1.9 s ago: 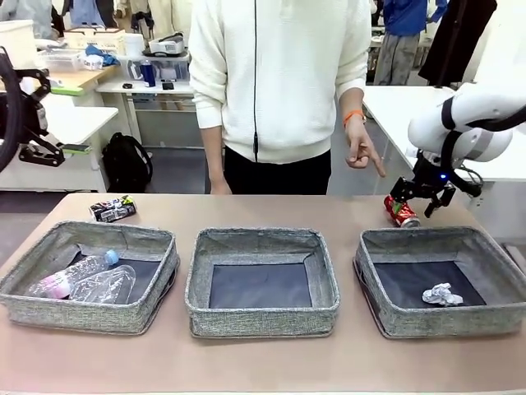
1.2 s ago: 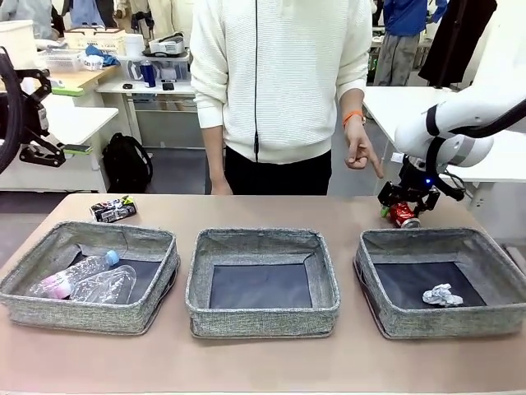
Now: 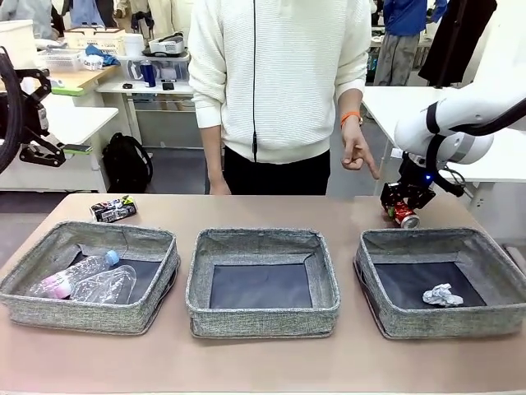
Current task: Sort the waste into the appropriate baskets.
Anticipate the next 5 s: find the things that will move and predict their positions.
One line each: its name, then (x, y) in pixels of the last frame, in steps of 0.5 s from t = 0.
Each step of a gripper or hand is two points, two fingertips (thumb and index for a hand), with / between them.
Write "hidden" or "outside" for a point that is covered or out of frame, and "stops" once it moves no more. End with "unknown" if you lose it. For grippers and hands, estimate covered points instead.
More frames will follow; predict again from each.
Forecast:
red crushed can: (403, 213) (410, 200) (441, 168) (433, 164) (387, 140) (308, 104) (277, 87) (272, 66) stops
hand on the left: (228, 201)/(222, 212) (227, 202)/(220, 214) (219, 203)/(214, 215) (210, 205)/(205, 216) (210, 205)/(205, 216) (212, 205)/(207, 216) (225, 204)/(219, 216) (231, 204)/(225, 216) stops
hand on the right: (345, 162)/(377, 179) (344, 163)/(376, 179) (304, 196)/(312, 205) (310, 200)/(314, 211) (309, 201)/(313, 212) (311, 201)/(316, 212) (320, 204)/(324, 215) (325, 205)/(329, 217) (325, 205)/(329, 217) (324, 205)/(328, 217) (322, 199)/(325, 209)
robot's right gripper: (404, 215)/(392, 213) (412, 198)/(400, 196) (436, 162)/(421, 160) (438, 166)/(423, 164) (405, 129)/(383, 129) (322, 111)/(299, 115) (281, 103)/(256, 102) (281, 80)/(255, 78) stops

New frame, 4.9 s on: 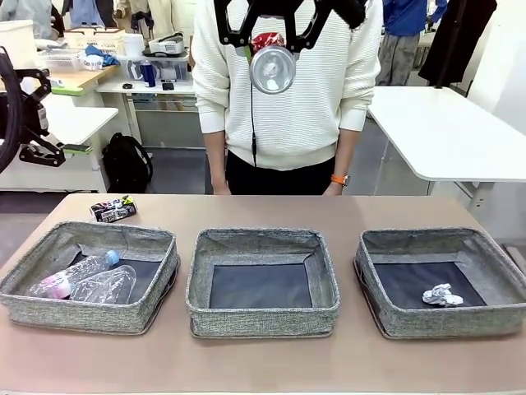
red crushed can: (271, 63) (271, 63) (271, 63) (271, 63) (274, 100) (278, 162) (282, 224) (276, 257) (264, 271) (257, 279) (260, 279)
hand on the left: (230, 204)/(224, 216) (228, 203)/(222, 215) (229, 202)/(224, 213) (229, 200)/(223, 212) (229, 200)/(223, 211) (229, 200)/(223, 211) (229, 200)/(223, 211) (229, 200)/(222, 211) (228, 200)/(222, 211) (226, 201)/(219, 212) (217, 203)/(212, 215)
hand on the right: (324, 205)/(328, 216) (313, 173)/(313, 181) (281, 169)/(276, 186) (273, 178)/(276, 194) (271, 181)/(276, 198) (271, 181)/(276, 198) (272, 181)/(277, 198) (272, 180)/(277, 198) (272, 178)/(278, 197) (275, 176)/(280, 195) (285, 179)/(288, 191)
robot's right gripper: (282, 77)/(256, 75) (282, 77)/(256, 75) (282, 77)/(255, 75) (282, 77)/(255, 75) (283, 84)/(257, 82) (281, 204)/(259, 204) (287, 261)/(267, 261) (283, 237)/(263, 236) (289, 239)/(259, 236) (297, 238)/(252, 233) (292, 202)/(255, 175)

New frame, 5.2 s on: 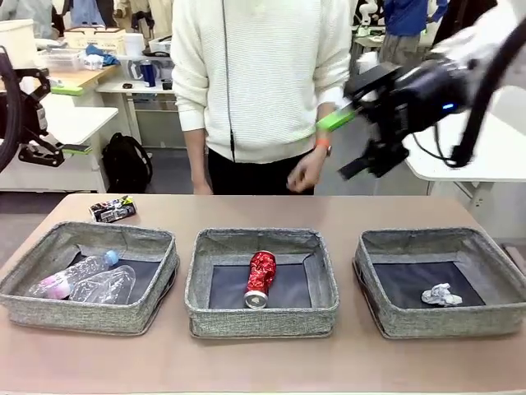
hand on the left: (212, 204)/(207, 216) (207, 205)/(202, 216) (206, 204)/(201, 216) (217, 203)/(212, 214) (200, 172)/(193, 178) (175, 166)/(151, 171) (167, 174)/(139, 180) stops
hand on the right: (289, 183)/(293, 189) (309, 201)/(313, 212) (307, 202)/(311, 213) (312, 203)/(316, 214) (315, 205)/(319, 216) stops
robot's left gripper: (83, 98)/(90, 148) (83, 98)/(90, 148) (83, 98)/(90, 148) (83, 98)/(90, 148) (83, 98)/(90, 148) (83, 98)/(90, 148) (84, 99)/(90, 149) (108, 154)/(90, 172) (87, 174)/(61, 160) (91, 179)/(65, 165) (99, 193)/(84, 176)
robot's right gripper: (343, 175)/(325, 126) (446, 161)/(444, 97) (416, 164)/(411, 101) (419, 163)/(414, 99) stops

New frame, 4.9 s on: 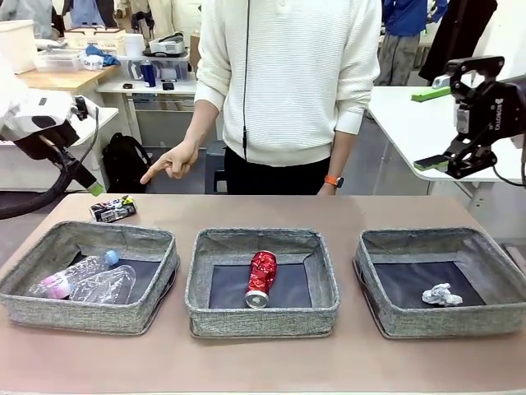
black printed can: (113, 209) (113, 209) (113, 209) (113, 209) (113, 209) (113, 209) (113, 209) (113, 210) (113, 209) (105, 198) (80, 159)
hand on the left: (169, 175)/(141, 183) (170, 176)/(143, 183) (171, 176)/(145, 183) (171, 175)/(145, 183) (170, 175)/(145, 183) (171, 176)/(145, 183) (171, 176)/(146, 184) (172, 177)/(148, 185) (172, 177)/(148, 186) (175, 176)/(155, 184) (195, 177)/(190, 186)
robot's left gripper: (97, 192)/(80, 175) (104, 196)/(91, 180) (102, 196)/(89, 180) (107, 199)/(93, 183) (116, 197)/(102, 181) (124, 201)/(110, 187) (126, 218)/(113, 205) (119, 218)/(116, 214) (118, 217)/(113, 211) (114, 212)/(108, 206) (89, 166)/(85, 160)

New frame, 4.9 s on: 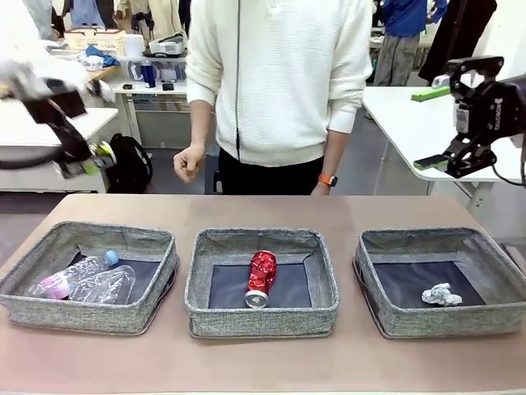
black printed can: (85, 160) (58, 152) (84, 148) (187, 124) (211, 71) (219, 63) (228, 71) stops
hand on the left: (190, 170)/(184, 179) (217, 202)/(211, 214) (203, 202)/(197, 214) (205, 201)/(198, 213) (207, 200)/(200, 212) (208, 201)/(202, 212) (214, 202)/(208, 214) (220, 202)/(214, 213) (226, 201)/(220, 212) (246, 183)/(244, 193) (255, 178)/(249, 198)
hand on the right: (311, 205)/(315, 216) (299, 202)/(303, 214) (301, 202)/(305, 213) (299, 202)/(303, 213) (299, 202)/(303, 214) (303, 203)/(307, 214) (309, 204)/(313, 215) (314, 204)/(318, 216) (318, 205)/(322, 216) stops
robot's left gripper: (95, 174)/(90, 169) (71, 165)/(68, 158) (89, 159)/(85, 153) (228, 157)/(211, 152) (224, 54)/(200, 50) (251, 95)/(226, 90) (248, 88)/(222, 82) stops

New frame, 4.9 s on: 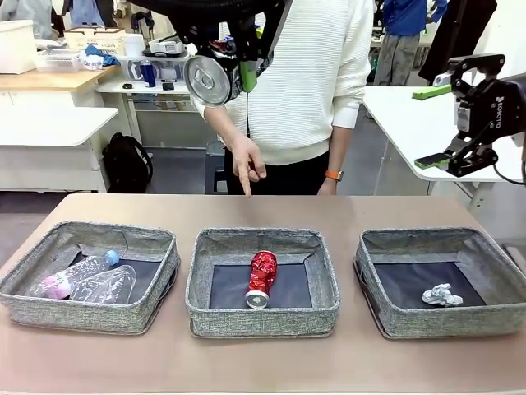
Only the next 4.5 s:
black printed can: (227, 70) (227, 70) (238, 107) (243, 210) (242, 252) (226, 277) (224, 285) stops
hand on the left: (255, 178)/(249, 197) (257, 181)/(249, 202) (258, 182)/(249, 205) (258, 183)/(249, 206) (258, 183)/(249, 206) (257, 183)/(248, 204) (241, 185)/(235, 198) (228, 191)/(223, 202) (216, 198)/(211, 209) (205, 205)/(200, 216)
hand on the right: (318, 202)/(322, 214) (319, 202)/(323, 214) (319, 202)/(323, 214) (320, 202)/(324, 214) (320, 202)/(324, 214) (319, 202)/(323, 214) (315, 202)/(319, 214) (310, 202)/(314, 214) (305, 202)/(309, 214) (300, 202)/(304, 214)
robot's left gripper: (248, 88)/(222, 82) (248, 88)/(222, 82) (253, 91)/(229, 86) (264, 225)/(245, 220) (251, 262)/(233, 256) (263, 256)/(233, 247) (271, 255)/(227, 243) (277, 184)/(230, 190) (119, 96)/(105, 144) (91, 144)/(90, 194)

